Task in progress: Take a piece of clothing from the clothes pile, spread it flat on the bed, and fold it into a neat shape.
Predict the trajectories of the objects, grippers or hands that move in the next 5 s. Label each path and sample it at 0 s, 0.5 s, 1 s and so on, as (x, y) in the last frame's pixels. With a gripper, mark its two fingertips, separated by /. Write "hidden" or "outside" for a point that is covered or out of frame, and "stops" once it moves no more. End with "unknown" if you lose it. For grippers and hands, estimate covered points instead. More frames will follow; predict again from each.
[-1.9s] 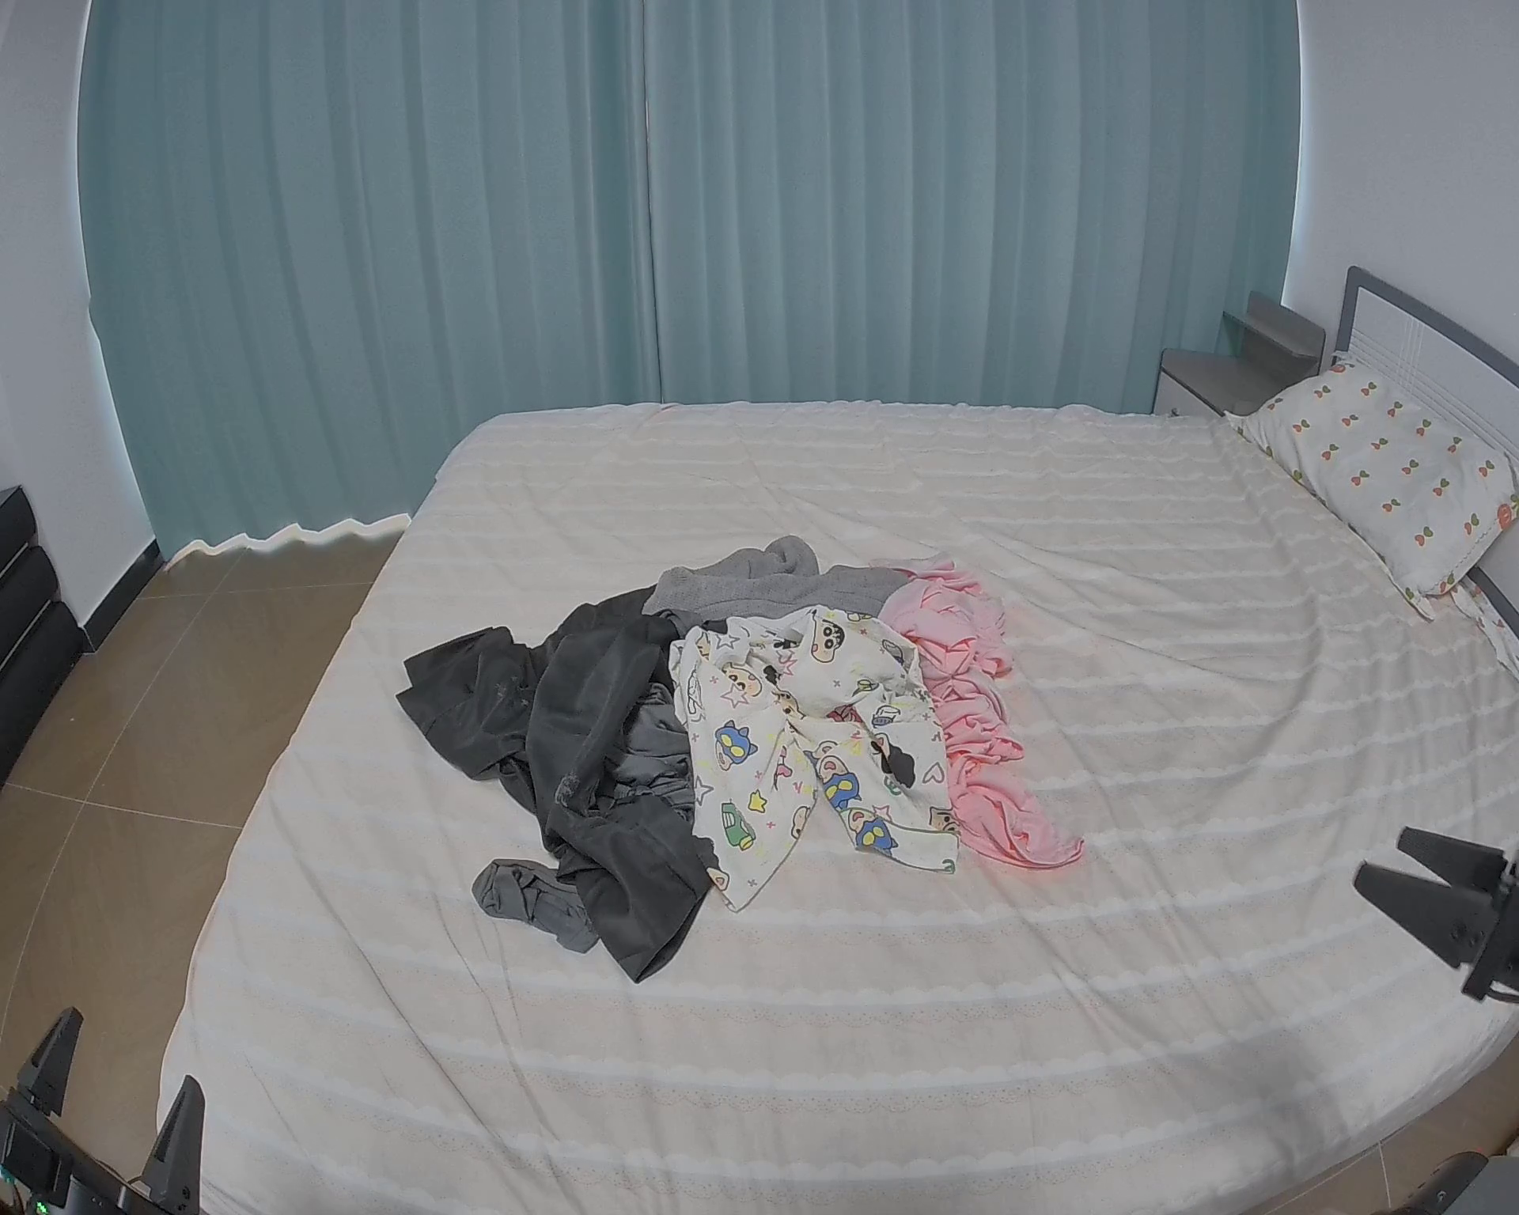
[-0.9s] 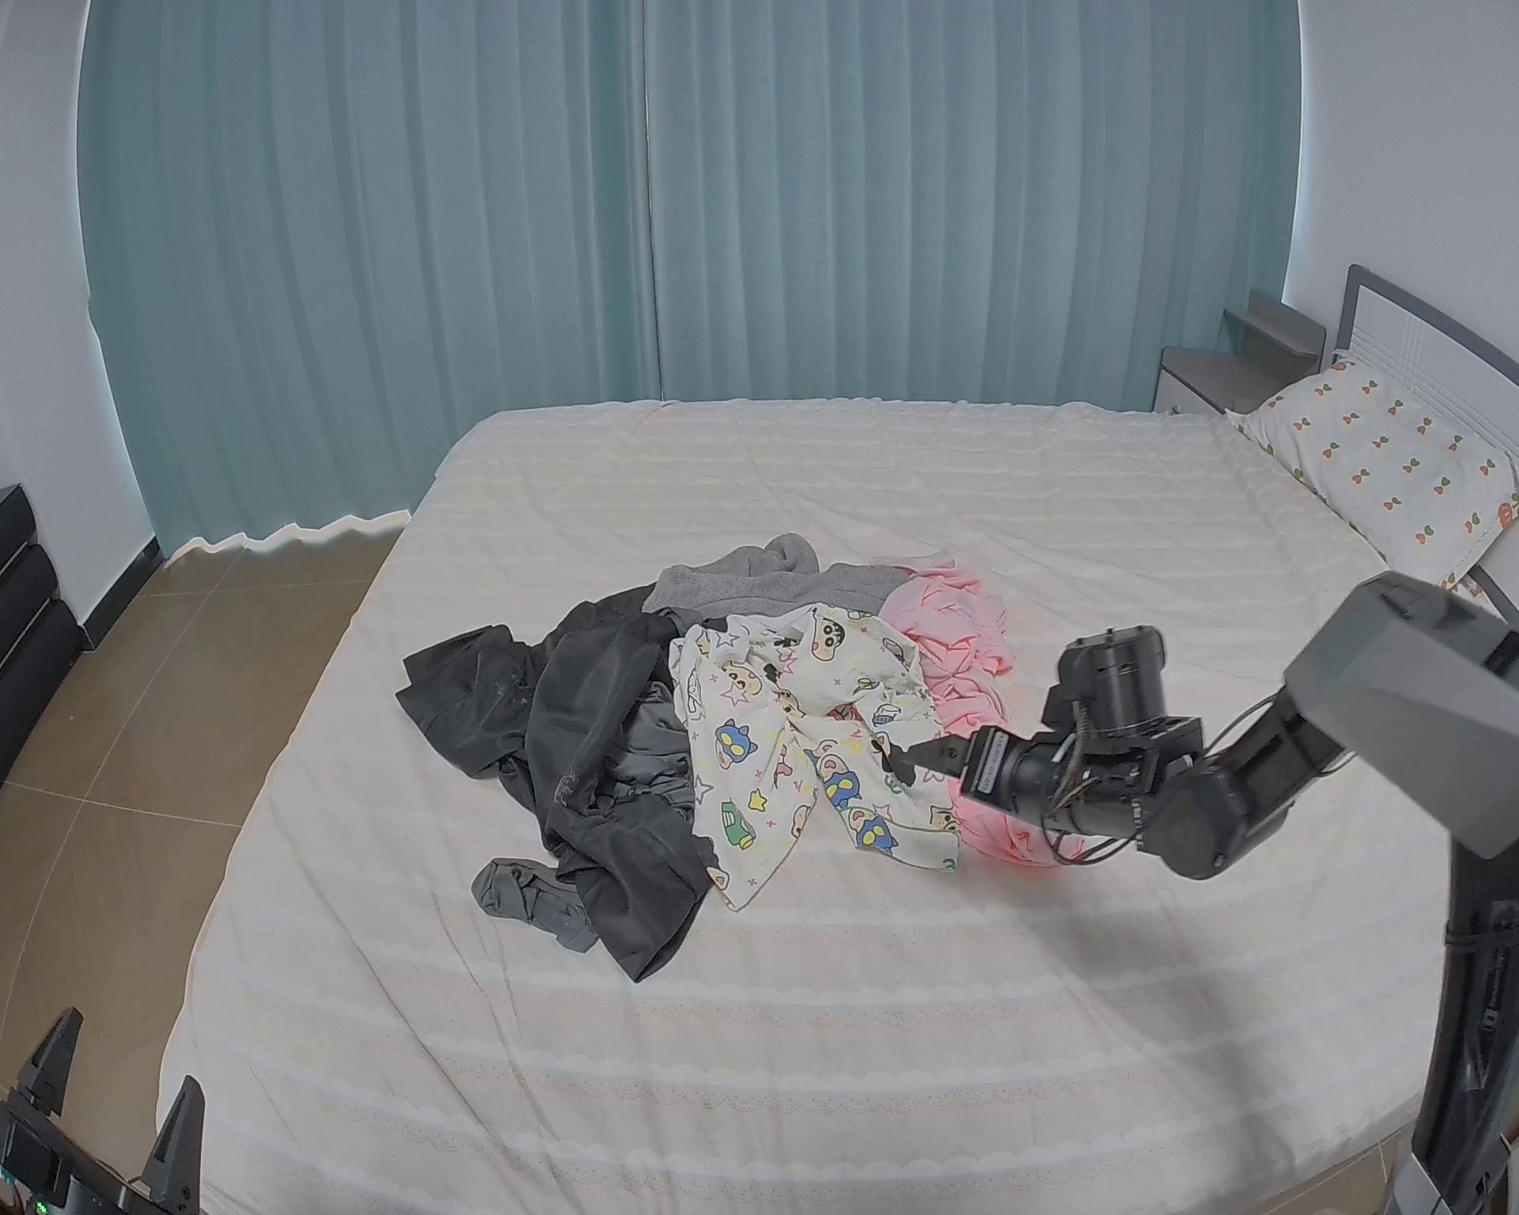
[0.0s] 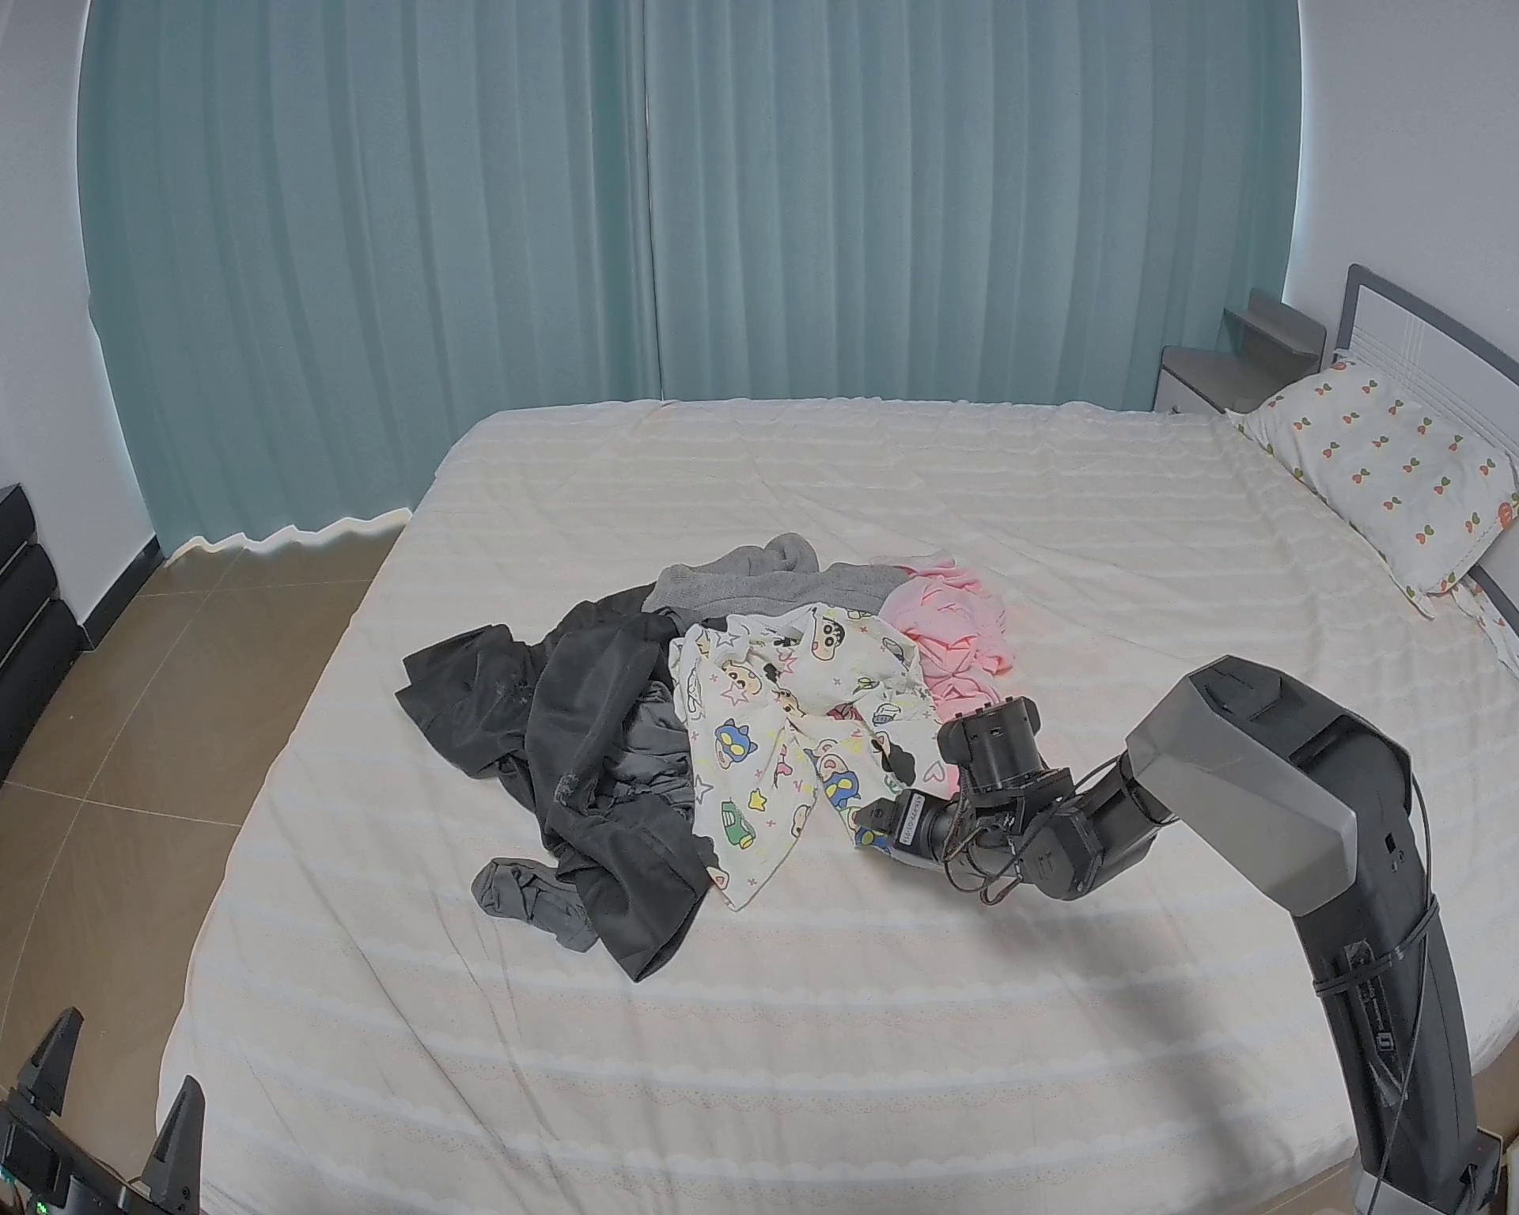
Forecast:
white cartoon-print garment: (812, 736) (813, 735) (813, 734) (814, 733) (841, 715) (867, 697) (881, 681) (883, 709) (892, 755) (899, 758) (904, 750)
robot's left gripper: (81, 1014)/(192, 1079) (81, 1015)/(192, 1080) (81, 1015)/(192, 1080) (81, 1014)/(192, 1080) (80, 1014)/(192, 1079) (62, 912)/(149, 1003) (322, 867)/(423, 962) (561, 865)/(673, 920) (690, 924)/(792, 960) (705, 883)/(803, 909) (712, 869)/(808, 892)
robot's right gripper: (861, 814)/(947, 844) (885, 823)/(901, 829) (907, 821)/(911, 824) (945, 777)/(950, 780) (980, 645)/(985, 650) (973, 427)/(977, 434) (936, 314)/(940, 323) (925, 369)/(929, 378) (980, 520)/(983, 529) (997, 498)/(999, 508) (997, 486)/(999, 496)

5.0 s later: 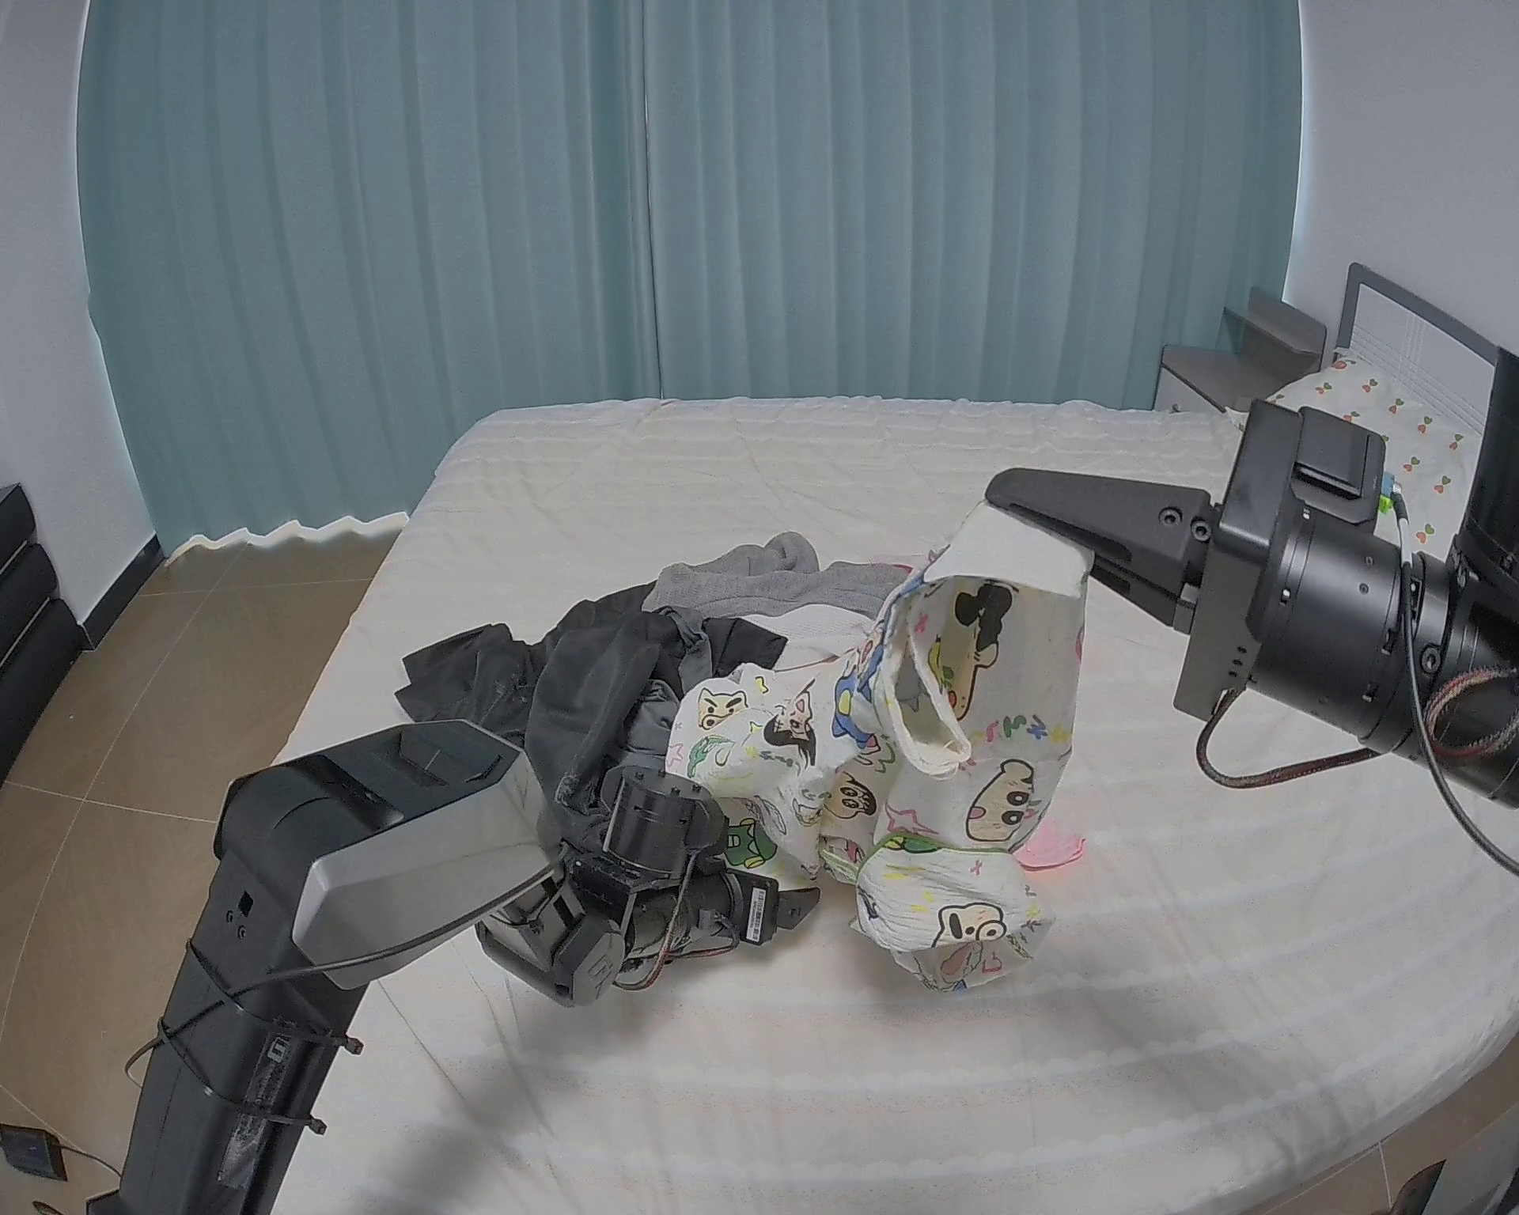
white cartoon-print garment: (904, 750) (914, 761) (923, 785) (916, 804) (878, 779) (845, 763) (813, 750) (811, 750) (816, 752) (807, 803) (826, 836)
robot's left gripper: (712, 869)/(808, 892) (756, 885)/(760, 886) (726, 901)/(731, 902) (638, 820)/(643, 819) (492, 622)/(497, 619) (383, 445)/(386, 439) (355, 516)/(358, 512) (356, 586)/(359, 582) (312, 573)/(314, 568) (288, 533)/(290, 528) (380, 585)/(382, 580)
robot's right gripper: (997, 486)/(999, 496) (1022, 486)/(1024, 495) (1075, 503)/(1077, 511) (1126, 539)/(1127, 547) (1129, 496)/(1131, 503) (1187, 232)/(1188, 241) (1190, 344)/(1191, 354) (1198, 402)/(1199, 411) (1271, 329)/(1270, 340) (1315, 302)/(1312, 313) (1296, 371)/(1294, 381)

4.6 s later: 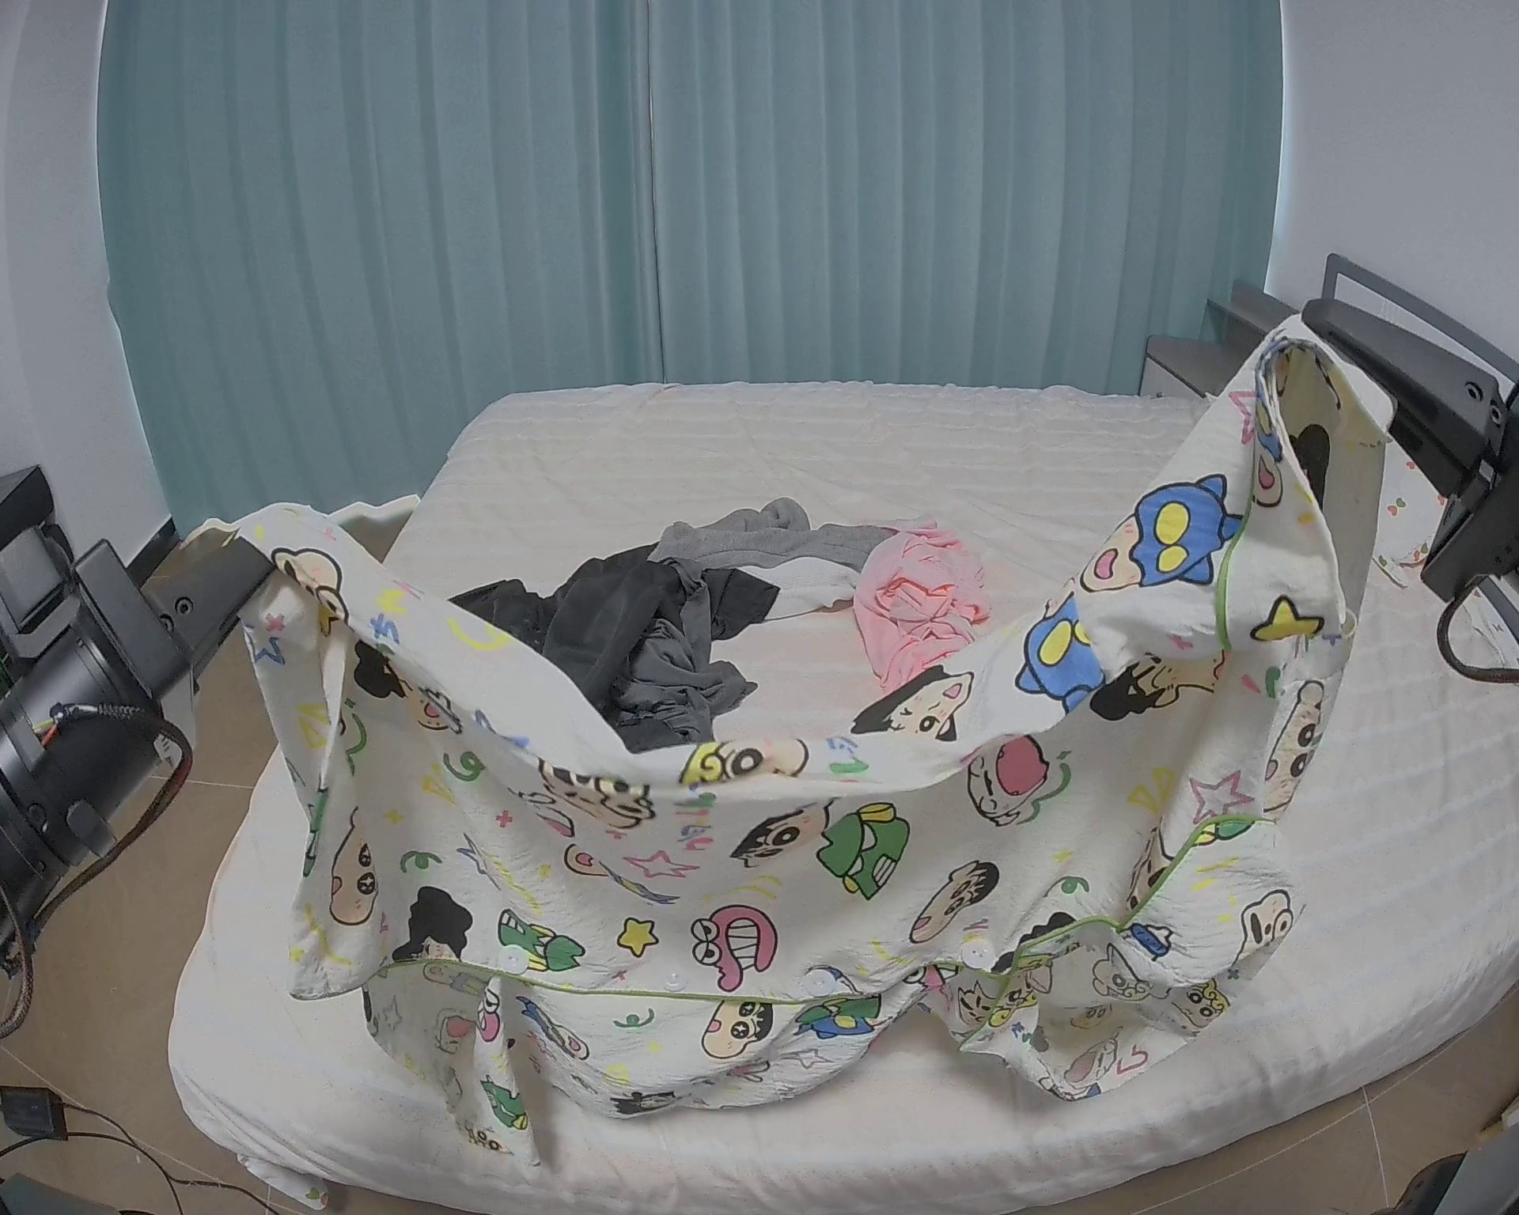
white cartoon-print garment: (807, 812) (831, 842) (861, 857) (892, 871) (915, 884) (909, 896) (912, 919) (906, 920) (866, 914) (847, 908) (859, 895)
robot's left gripper: (307, 543)/(309, 538) (395, 594)/(398, 589) (474, 651)/(478, 646) (489, 650)/(492, 646) (490, 632)/(494, 628) (510, 682)/(514, 679) (516, 726)/(520, 723) (460, 700)/(464, 696) (330, 648)/(333, 645) (252, 637)/(254, 633) (314, 686)/(318, 683)
robot's right gripper: (1307, 310)/(1305, 321) (1296, 400)/(1295, 409) (1369, 455)/(1366, 463) (1411, 429)/(1408, 438) (1418, 395)/(1415, 404) (1397, 463)/(1395, 471) (1404, 509)/(1402, 516) (1427, 508)/(1424, 515) (1517, 505)/(1511, 512) (1504, 468)/(1498, 475) (1413, 479)/(1410, 486)

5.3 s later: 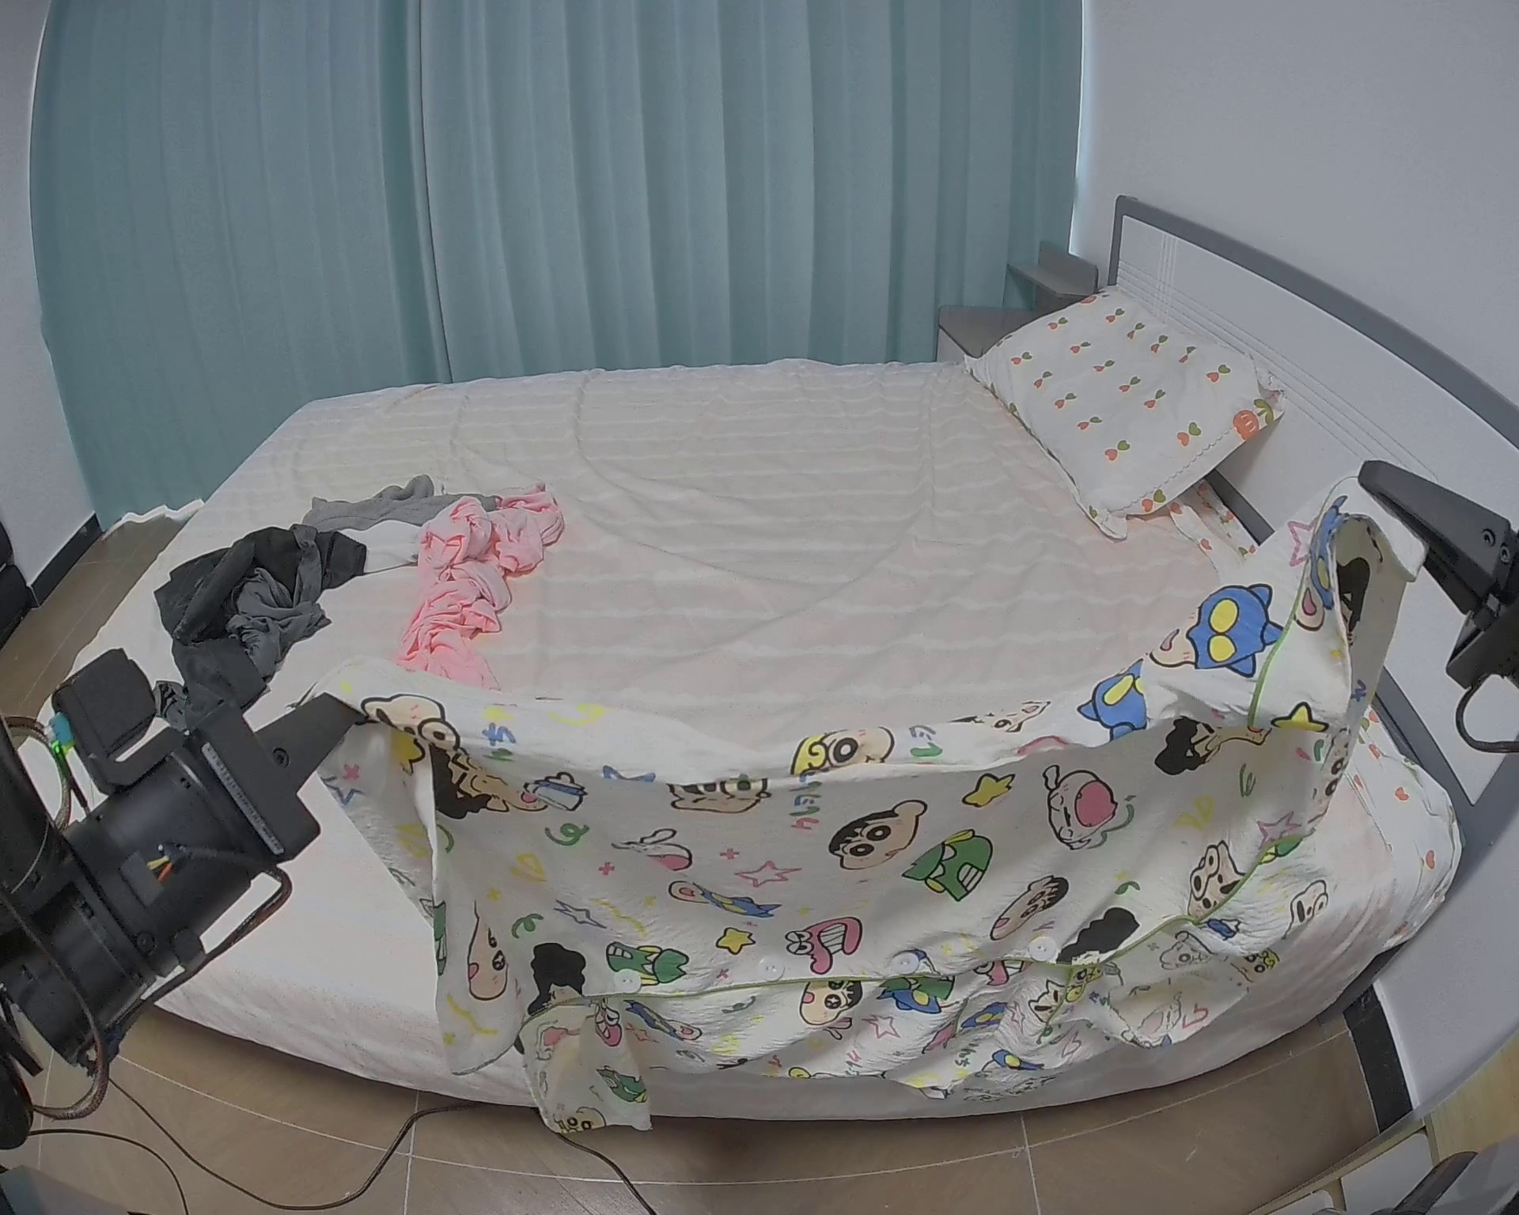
white cartoon-print garment: (873, 876) (870, 876) (868, 902) (863, 932) (847, 953) (839, 969) (836, 982) stops
robot's left gripper: (368, 682)/(372, 679) (429, 638)/(434, 634) (508, 640)/(513, 637) (561, 688)/(565, 686) (568, 708)/(572, 706) (489, 737)/(563, 692) (445, 748)/(520, 699) (433, 797)/(496, 721) (439, 826)/(478, 721) (441, 825)/(477, 723) (443, 837)/(480, 737)
robot's right gripper: (1356, 467)/(1354, 474) (1304, 455)/(1303, 462) (1230, 490)/(1231, 495) (1143, 568)/(1145, 573) (1073, 608)/(1075, 612) (1033, 600)/(1076, 661) (1078, 638)/(1120, 701) (1145, 796)/(1194, 835) (1128, 898)/(1183, 913) (1117, 927)/(1181, 924) (1104, 940)/(1162, 933)

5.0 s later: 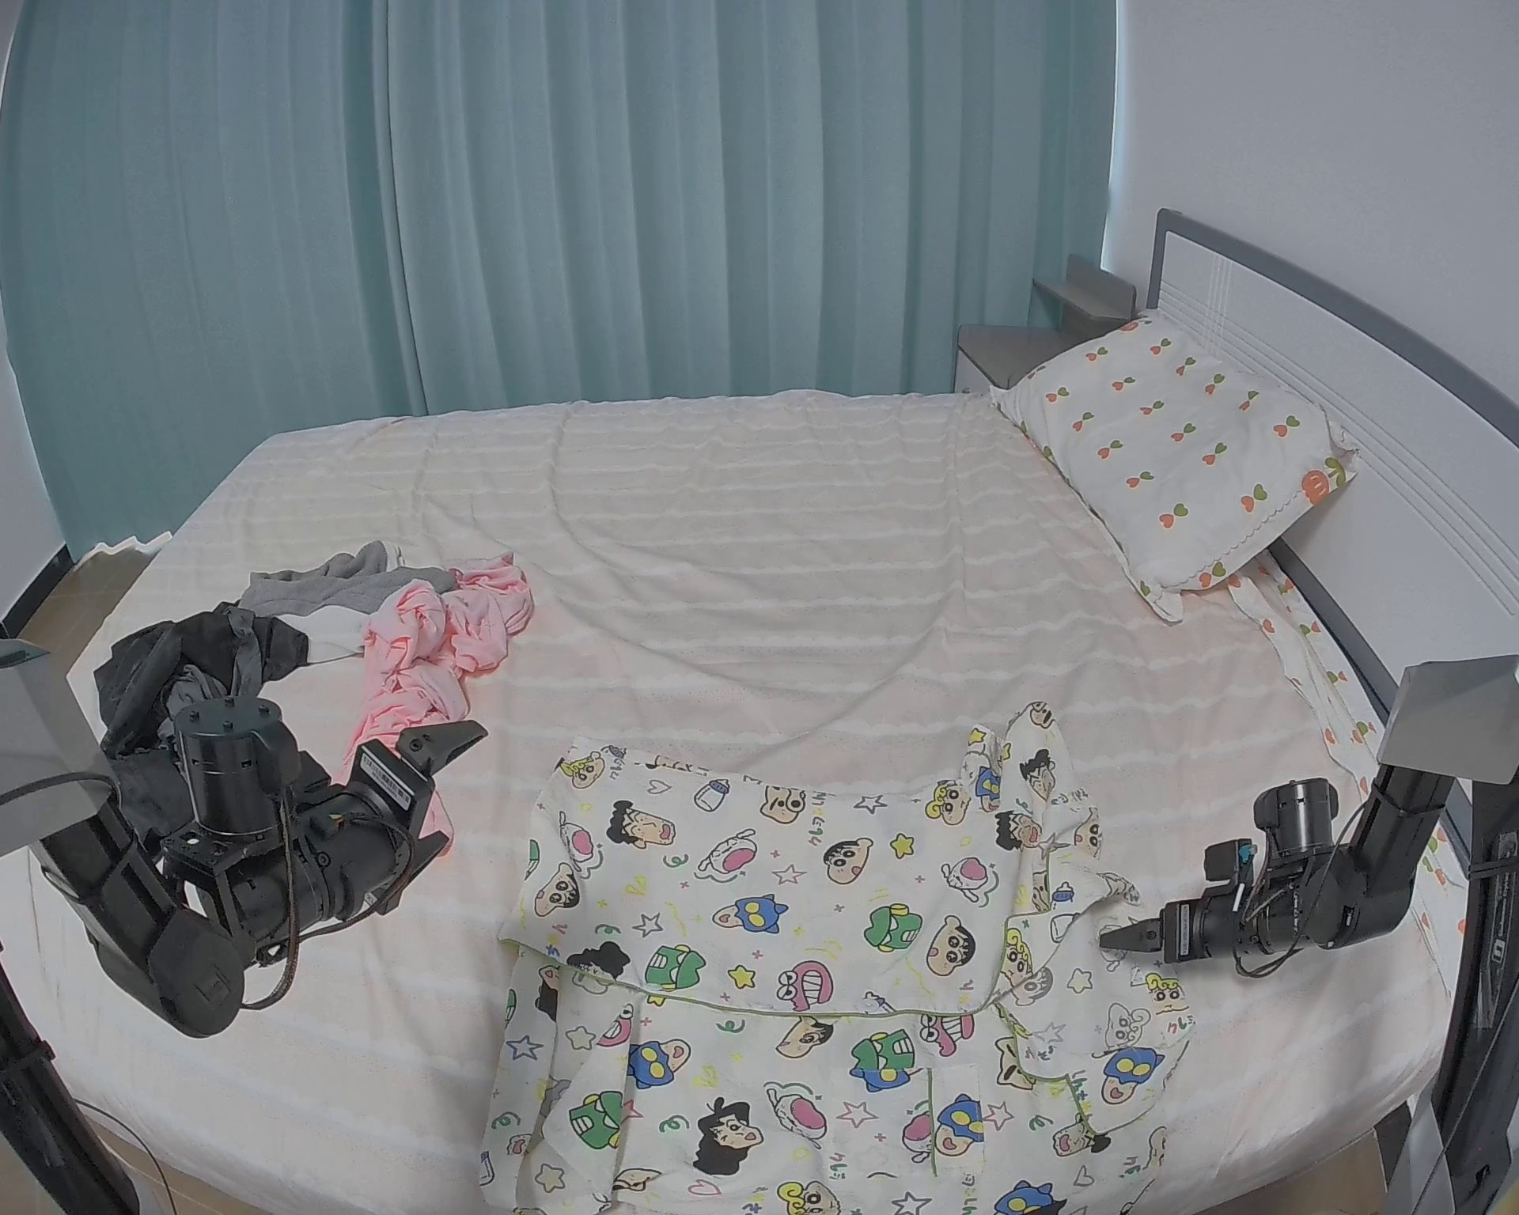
white cartoon-print garment: (835, 985) (835, 985) (845, 982) (871, 975) stops
robot's left gripper: (443, 837)/(480, 737) (443, 839)/(480, 739) (442, 842)/(480, 743) (441, 842)/(479, 743) (488, 889)/(536, 795) (587, 1011)/(671, 945) (578, 1135)/(692, 1107) (586, 1140)/(708, 1121) (586, 1139)/(708, 1121) (616, 1107)/(621, 1106) (546, 1020)/(551, 1018)
robot's right gripper: (1104, 940)/(1162, 933) (1139, 941)/(1142, 940) (1180, 909)/(1183, 909) (1216, 874)/(1219, 874) (1189, 875)/(1252, 882) (1174, 832)/(1231, 855) (1149, 890)/(1202, 919) stops

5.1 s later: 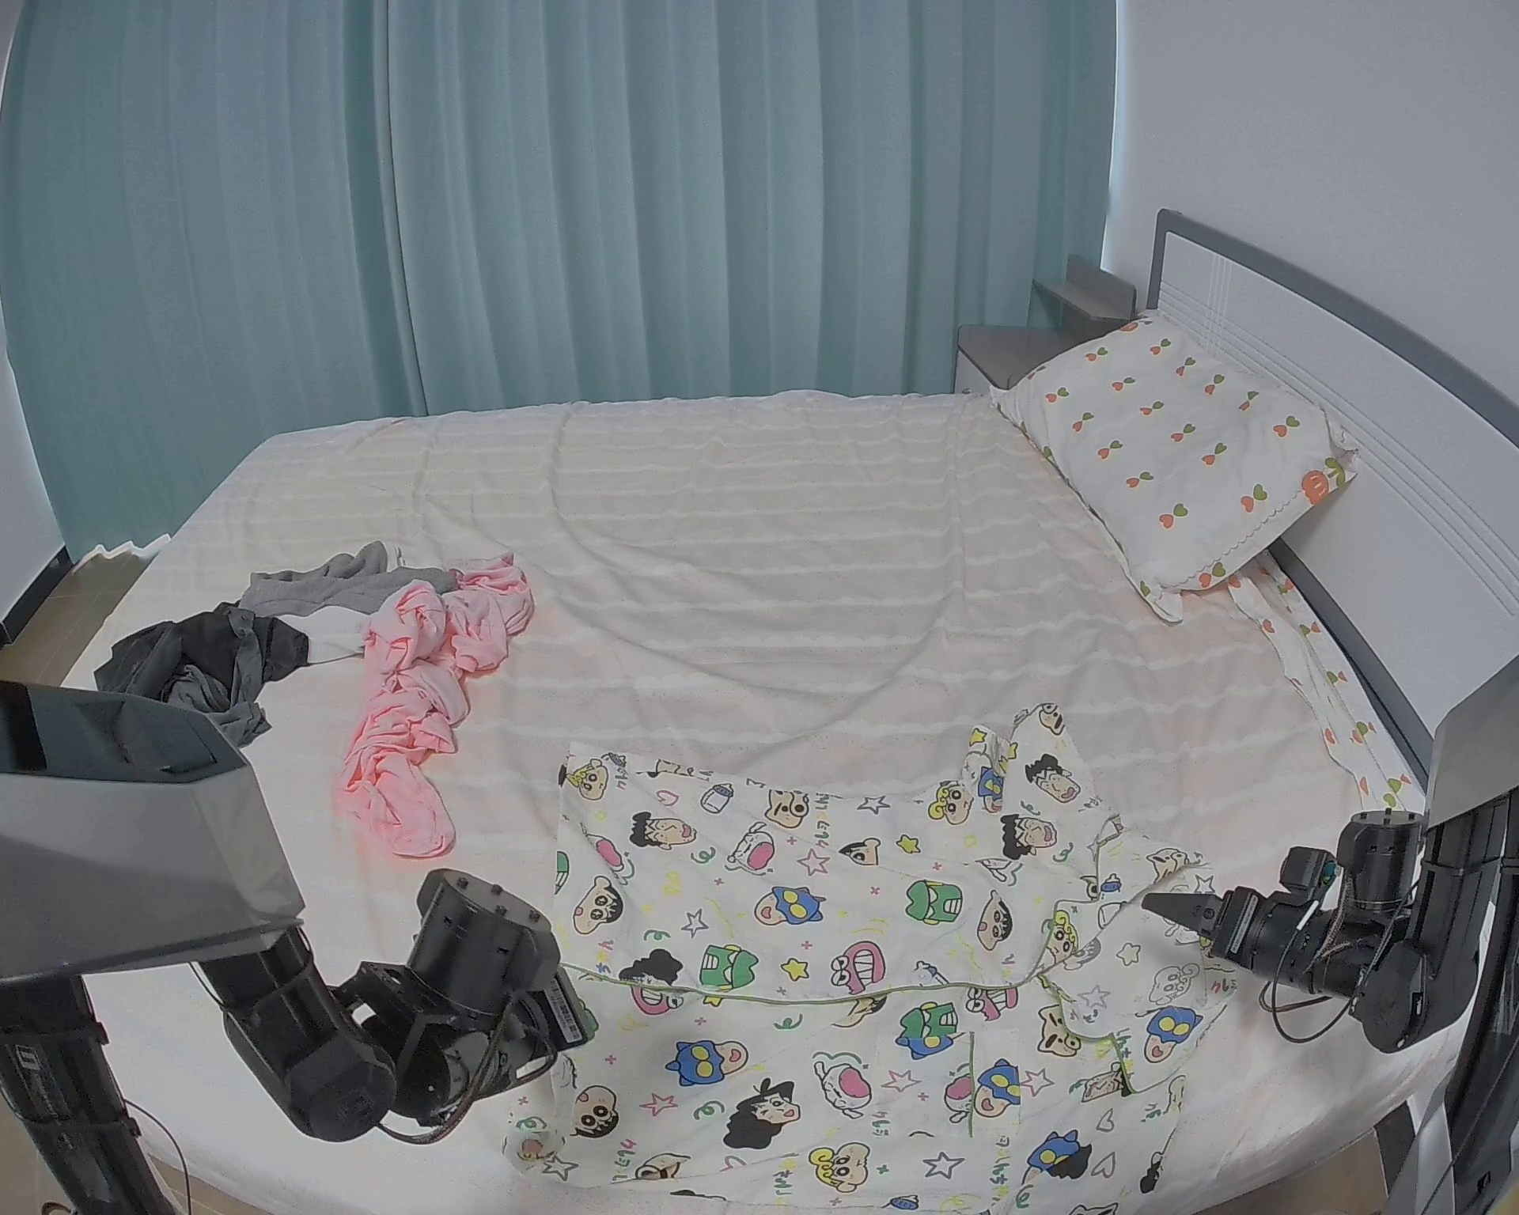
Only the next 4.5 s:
robot's left gripper: (540, 1003)/(544, 1001) (500, 942)/(504, 941) (508, 933)/(518, 930) (420, 934)/(507, 898) (447, 967)/(528, 936) (482, 1074)/(580, 1087) (494, 1085)/(526, 1090) (464, 1110)/(467, 1110) (441, 1117)/(474, 1123) (423, 1114)/(518, 1100)

